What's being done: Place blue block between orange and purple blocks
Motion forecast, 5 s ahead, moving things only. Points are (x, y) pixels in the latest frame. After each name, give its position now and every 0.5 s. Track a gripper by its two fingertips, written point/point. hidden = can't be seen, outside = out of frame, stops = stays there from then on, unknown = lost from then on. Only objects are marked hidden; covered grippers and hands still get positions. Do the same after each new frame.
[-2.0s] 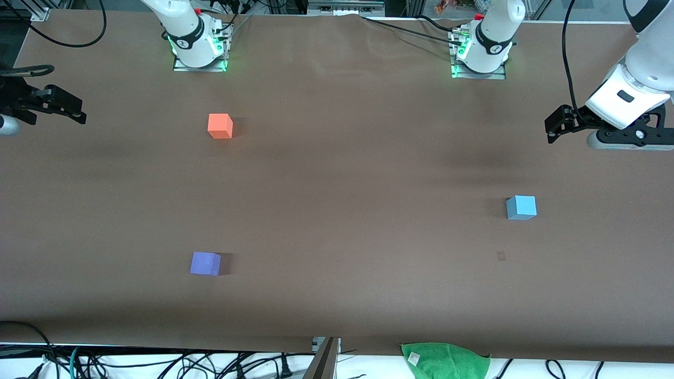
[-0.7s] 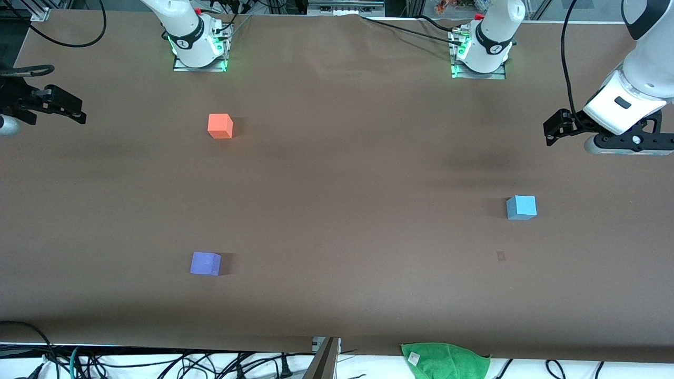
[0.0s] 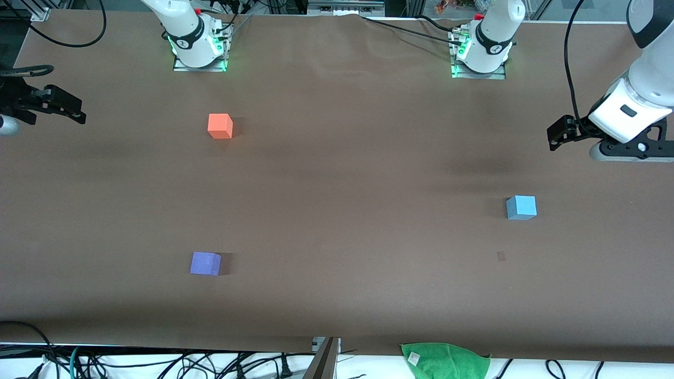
light blue block: (521, 207) (521, 207) (521, 207) (521, 207) (516, 205) (496, 198) (476, 190) hidden hidden hidden hidden
robot's left gripper: (553, 146)/(596, 147) (548, 169)/(590, 170) (537, 207)/(572, 207) (515, 203)/(545, 204) (510, 208)/(538, 212) (511, 207)/(528, 210) (496, 196)/(516, 202) (401, 167)/(420, 171) (329, 170)/(346, 169) (320, 174)/(344, 173) (345, 163)/(376, 160)
robot's right gripper: (37, 120)/(83, 120) (37, 120)/(83, 120) (37, 120)/(82, 120) (37, 120)/(82, 120) (37, 120)/(82, 120) (37, 120)/(82, 120) (36, 120)/(82, 120) (38, 121)/(83, 121) (45, 129)/(89, 128) (69, 142)/(111, 140) (110, 155)/(149, 149)

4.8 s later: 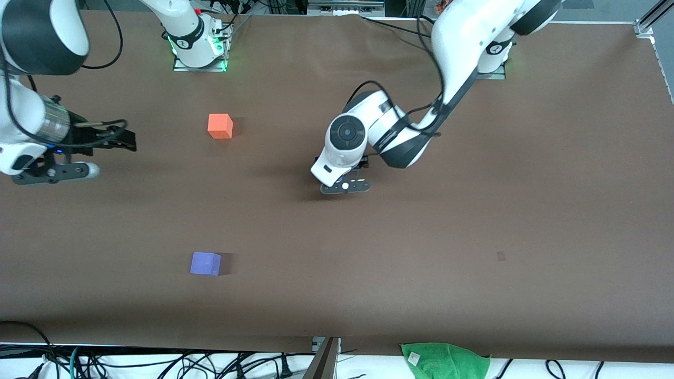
light blue block: hidden (332, 172) (332, 172) (332, 172) hidden hidden (332, 172) (332, 172) (332, 172) hidden (228, 184)
robot's left gripper: (326, 168)/(355, 166) (417, 160)/(454, 158) (525, 163)/(567, 166) (561, 142)/(605, 145) (554, 141)/(597, 145) stops
robot's right gripper: (93, 151)/(133, 147) (149, 160)/(185, 154) (225, 163)/(260, 159) (277, 161)/(309, 158) (309, 166)/(339, 162) (318, 174)/(346, 170) (319, 172)/(346, 168) (320, 174)/(344, 169) (321, 177)/(337, 174) (271, 180)/(290, 180) (211, 186)/(230, 187)

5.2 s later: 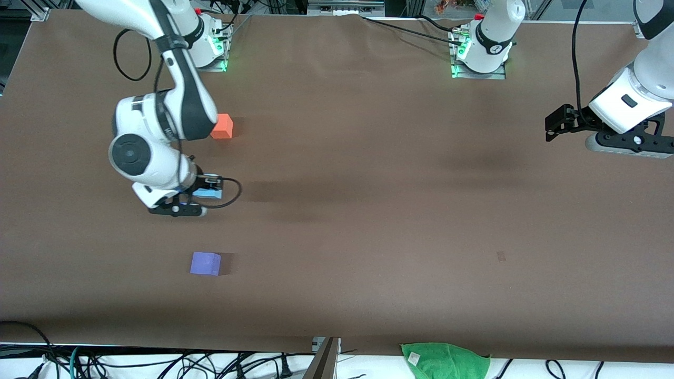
robot's left gripper: (549, 137)/(592, 142) (548, 137)/(591, 142) (559, 140)/(602, 144) (568, 142)/(611, 145) stops
robot's right gripper: (196, 186)/(215, 187) (192, 182)/(209, 184) (194, 183)/(210, 185) (199, 185)/(215, 186) (204, 184)/(220, 185) (197, 185)/(224, 186) (190, 181)/(219, 180) (139, 174)/(175, 169) (101, 146)/(141, 141) (78, 122)/(120, 116) (51, 106)/(96, 103)

